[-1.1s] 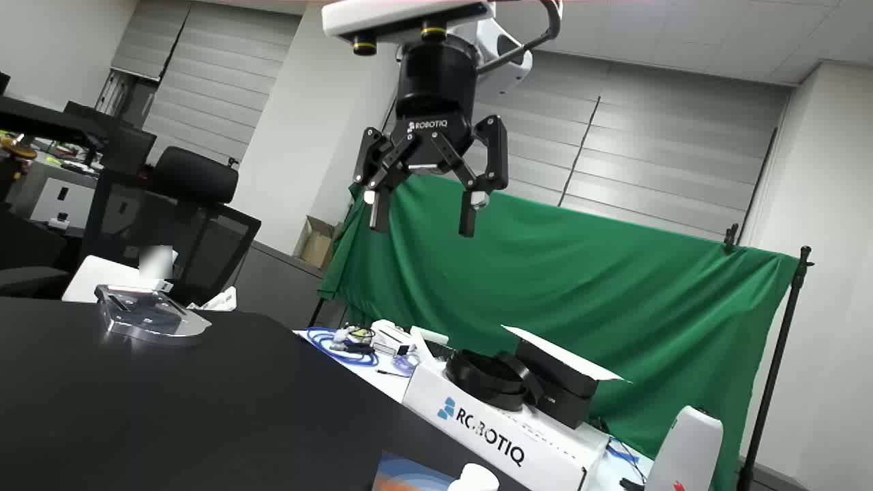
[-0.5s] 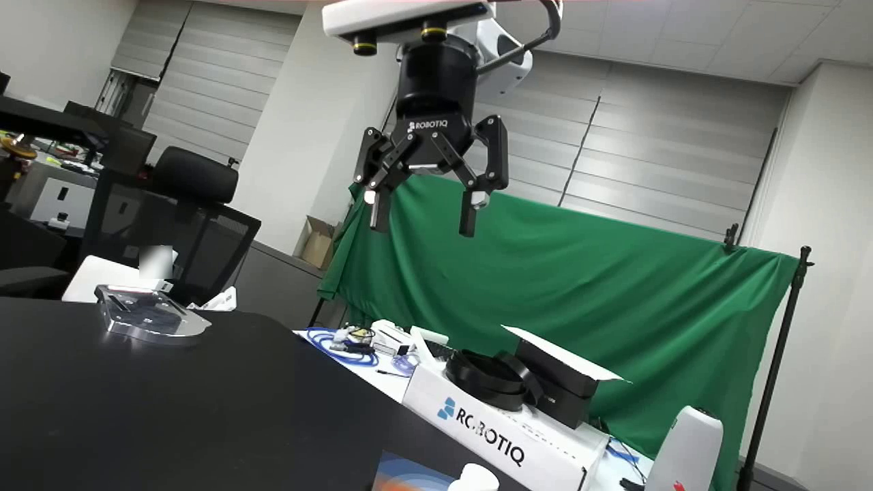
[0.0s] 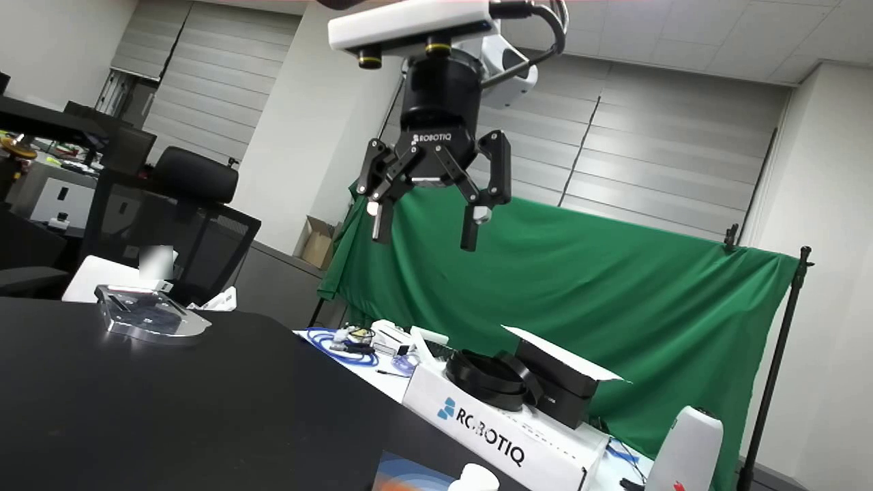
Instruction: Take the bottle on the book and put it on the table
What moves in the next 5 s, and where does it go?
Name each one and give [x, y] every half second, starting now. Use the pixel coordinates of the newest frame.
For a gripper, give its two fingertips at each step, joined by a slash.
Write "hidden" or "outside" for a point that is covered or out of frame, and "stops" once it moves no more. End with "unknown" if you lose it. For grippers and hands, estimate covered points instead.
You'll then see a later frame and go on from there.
white supplement bottle: [465, 490] [465, 490] [465, 490] [465, 490] [465, 490] [469, 490] [451, 459] [420, 411] [376, 372] [296, 380] [225, 418]
gripper: [466, 248]/[386, 242] [505, 321]/[430, 303] [531, 413]/[460, 383] [513, 487]/[448, 444] outside/[457, 469] outside/[473, 482] [511, 489]/[481, 469] [482, 406]/[455, 391] [408, 347]/[384, 335] [324, 351]/[299, 336] [262, 388]/[234, 372]

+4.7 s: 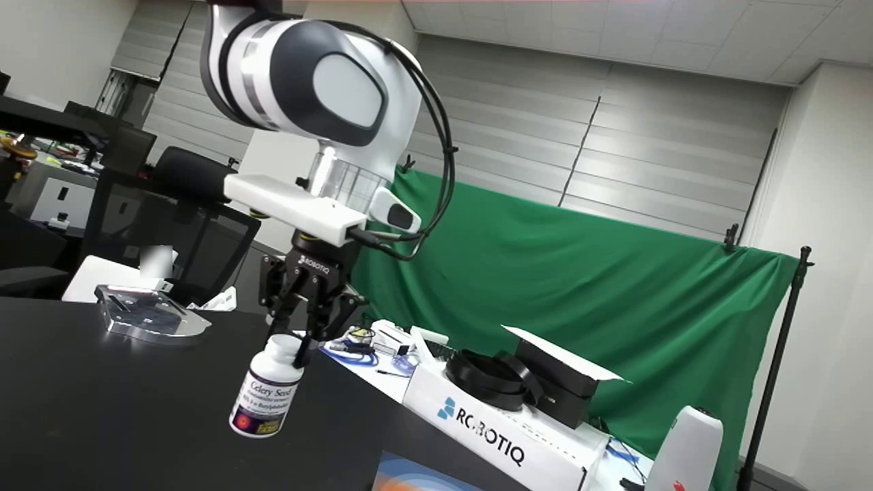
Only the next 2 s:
white supplement bottle: [269, 389] [203, 432] [183, 464] [172, 484] [167, 487]
gripper: [303, 362]/[277, 347] [243, 400]/[214, 383] [225, 428]/[193, 413] [216, 447]/[175, 429] [238, 446]/[163, 417]

